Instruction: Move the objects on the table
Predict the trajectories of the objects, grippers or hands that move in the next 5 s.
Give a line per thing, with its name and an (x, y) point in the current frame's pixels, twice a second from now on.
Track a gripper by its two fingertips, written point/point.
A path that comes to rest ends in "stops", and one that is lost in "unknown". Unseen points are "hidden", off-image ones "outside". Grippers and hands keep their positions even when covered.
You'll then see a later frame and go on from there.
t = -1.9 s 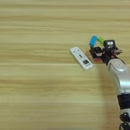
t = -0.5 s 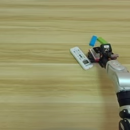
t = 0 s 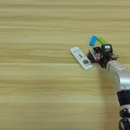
small white cube with black top: (98, 52) (98, 52) (98, 52) (98, 52) (99, 51) (104, 50) (109, 50) (114, 53) (114, 55) stops
black two-finger gripper: (89, 53)/(108, 51) (90, 53)/(107, 51) (93, 53)/(104, 51) (93, 53)/(103, 51) (94, 52)/(103, 50) (99, 50)/(108, 49) (104, 51)/(114, 50) (109, 53)/(119, 52) (107, 55)/(119, 54) (104, 54)/(122, 53) (107, 47)/(127, 46)

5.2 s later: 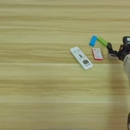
blue block: (93, 41) (93, 41) (93, 41) (93, 41) (93, 41) (93, 41) (93, 41) (93, 40) (92, 40) (90, 39) (89, 39)
green block: (104, 42) (104, 42) (104, 42) (104, 42) (104, 42) (103, 42) (101, 42) (98, 41) (96, 41) hidden (93, 41)
black two-finger gripper: (108, 43)/(128, 42) (106, 33)/(127, 31) (99, 42)/(118, 39) (99, 36)/(118, 33) (97, 36)/(115, 33) (94, 40)/(111, 35) (90, 40)/(108, 35) (85, 39)/(104, 34) (82, 38)/(101, 33) (79, 38)/(98, 33) (76, 38)/(95, 32)

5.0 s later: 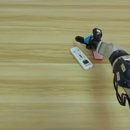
black two-finger gripper: (76, 38)/(95, 32) (81, 40)/(98, 34) (86, 45)/(104, 40) (88, 47)/(107, 42) (88, 48)/(107, 43) (88, 48)/(107, 44) (88, 50)/(107, 46) (88, 52)/(107, 48) (88, 55)/(107, 50) (89, 53)/(106, 50) (92, 53)/(103, 51)

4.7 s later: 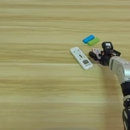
red and white box: (97, 54) (97, 54) (97, 53) (99, 50) (113, 46) (125, 47) (129, 53) (129, 57) stops
black two-finger gripper: (90, 53)/(105, 50) (93, 53)/(102, 51) (93, 52)/(102, 50) (94, 49)/(104, 47) (108, 46)/(118, 44) (122, 48)/(127, 46) (127, 54)/(129, 53) (127, 57)/(129, 56) (127, 57)/(129, 56) (126, 57)/(129, 56) (123, 53)/(129, 53)

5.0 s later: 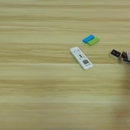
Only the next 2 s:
black two-finger gripper: (123, 53)/(129, 53) (115, 47)/(128, 46) (106, 41)/(126, 40) (104, 47)/(124, 46) (104, 51)/(123, 50)

